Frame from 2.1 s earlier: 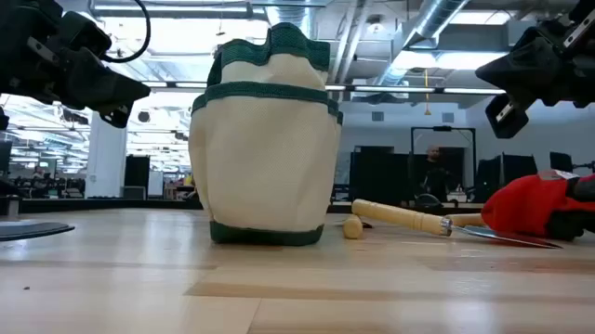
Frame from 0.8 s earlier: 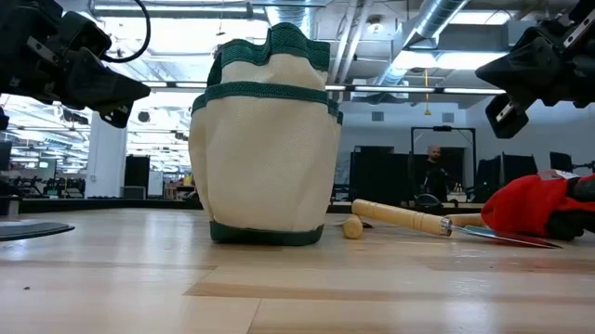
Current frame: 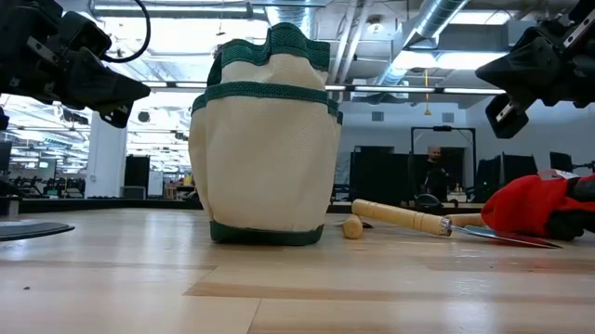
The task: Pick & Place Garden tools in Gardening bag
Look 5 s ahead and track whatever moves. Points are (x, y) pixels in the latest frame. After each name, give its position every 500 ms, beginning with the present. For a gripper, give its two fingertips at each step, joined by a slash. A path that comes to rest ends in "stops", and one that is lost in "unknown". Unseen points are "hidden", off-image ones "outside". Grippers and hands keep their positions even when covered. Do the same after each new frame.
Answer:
robot's left gripper: (149, 92)/(149, 91) (149, 92)/(149, 91) (149, 92)/(149, 91) (150, 89)/(149, 89) (150, 86)/(150, 86) (151, 82)/(151, 82) (158, 20)/(158, 19) outside (166, 17)/(165, 16) stops
robot's right gripper: (476, 73)/(476, 73) (476, 73)/(476, 73) (476, 73)/(476, 73) (476, 73)/(476, 73) (475, 74)/(475, 74) (475, 73)/(475, 73) (472, 45)/(472, 45) (477, 11)/(477, 11) outside (537, 4)/(539, 18) outside

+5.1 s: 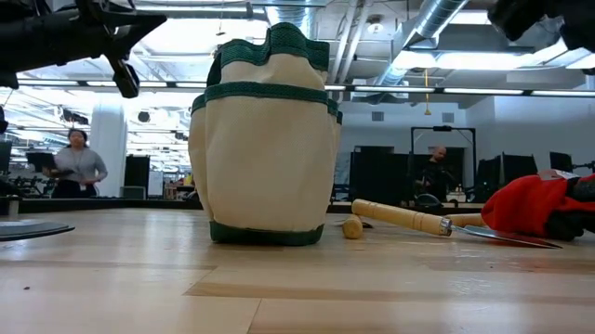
red and black gardening gloves: (545, 206) (545, 206) (545, 206) (542, 207) (538, 207) (539, 204) (474, 58) hidden hidden (297, 25) (293, 36)
robot's left gripper: (168, 20)/(168, 19) (180, 47)/(179, 44) (180, 48)/(178, 41) (180, 48)/(178, 41) (180, 48)/(178, 40) (180, 47)/(178, 40) (181, 50)/(180, 49) (181, 53)/(181, 53) stops
robot's right gripper: outside (565, 65)/(587, 79) (588, 102)/outside (575, 165)/outside (543, 205)/(575, 208) (552, 230)/(562, 229) (439, 73)/(446, 81) outside outside/(250, 11) (260, 39)/(269, 50) (251, 45)/(261, 56)

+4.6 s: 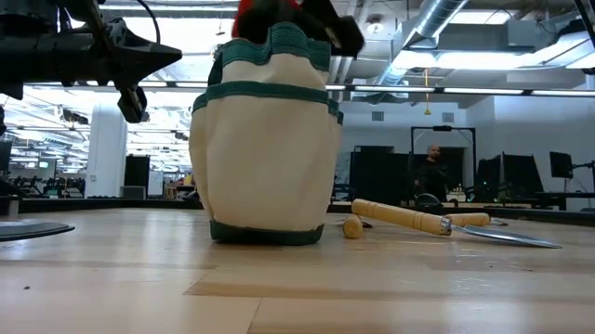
red and black gardening gloves: (296, 26) (292, 39) (316, 74) (313, 78) hidden hidden hidden hidden hidden hidden hidden
canvas gardening bag with green trim: (267, 139) (272, 138) (289, 137) stops
robot's right gripper: (248, 25)/(257, 37) (246, 50)/(256, 61) (273, 94)/(284, 103) (265, 88)/(300, 116) (270, 52)/(306, 89) (293, 11)/(323, 51) outside/(398, 21) (466, 25)/(474, 45) (439, 117)/(442, 133) (421, 172)/(418, 179) (420, 189)/(416, 197)

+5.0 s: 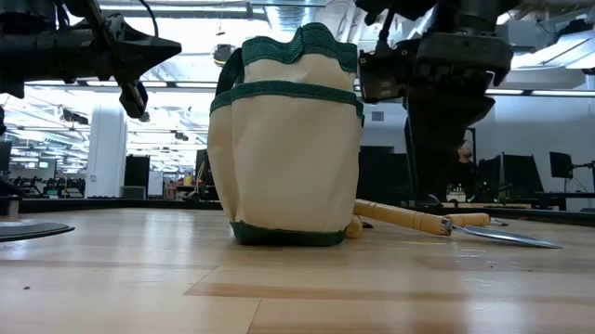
wide trowel with wooden handle: (452, 225) (452, 225) (451, 224) (450, 217) (432, 157) (377, 22) hidden (347, 33) (342, 56) (341, 70) hidden
robot's right gripper: (420, 189)/(416, 197) (393, 190)/(393, 197) (409, 226)/(410, 227) (406, 227)/(407, 227) (386, 150)/(388, 154) outside outside outside/(336, 3) (333, 27)/(331, 36) (333, 33)/(332, 41) (320, 61)/(318, 68)

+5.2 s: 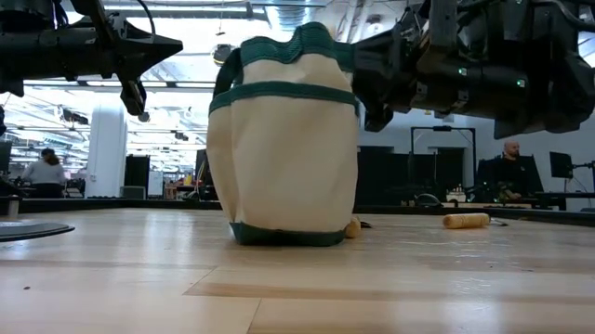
narrow trowel with wooden handle: (475, 221) (475, 221) (475, 221) (475, 221) (475, 221) (472, 215) (456, 184) (440, 154) (383, 71) (372, 37) (351, 45)
robot's right gripper: (319, 59)/(317, 69) (320, 48)/(316, 70) (359, 49)/(362, 72) (435, 106)/(447, 120) (470, 148)/(448, 151) (483, 211)/(451, 207) (468, 233)/(457, 232) (433, 178)/(429, 179) (367, 22)/(364, 26) outside outside/(345, 3)

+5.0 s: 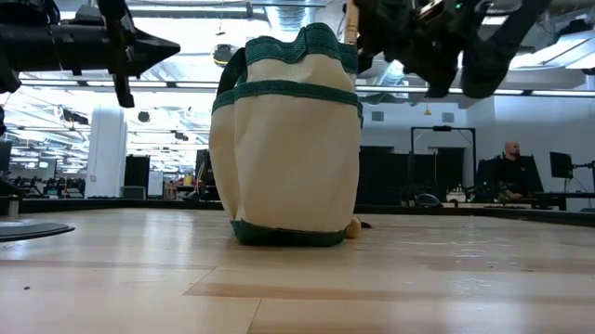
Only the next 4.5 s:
narrow trowel with wooden handle: (351, 45) (338, 48) (344, 56) (342, 47) (337, 53) (333, 58) (325, 44) (310, 17) hidden (184, 23)
robot's left gripper: (179, 49)/(179, 48) (180, 48)/(179, 47) (180, 48)/(179, 47) (179, 48)/(179, 47) (178, 48)/(178, 48) (172, 47)/(172, 46) (167, 46)/(167, 45) (169, 40)/(169, 39) (173, 11)/outside (179, 22)/outside
robot's right gripper: outside/(345, 3) outside/(329, 0) (343, 11)/(336, 16) (343, 1)/(336, 6) (334, 14)/(328, 18) (328, 19)/(323, 22) outside/(321, 2) outside outside outside

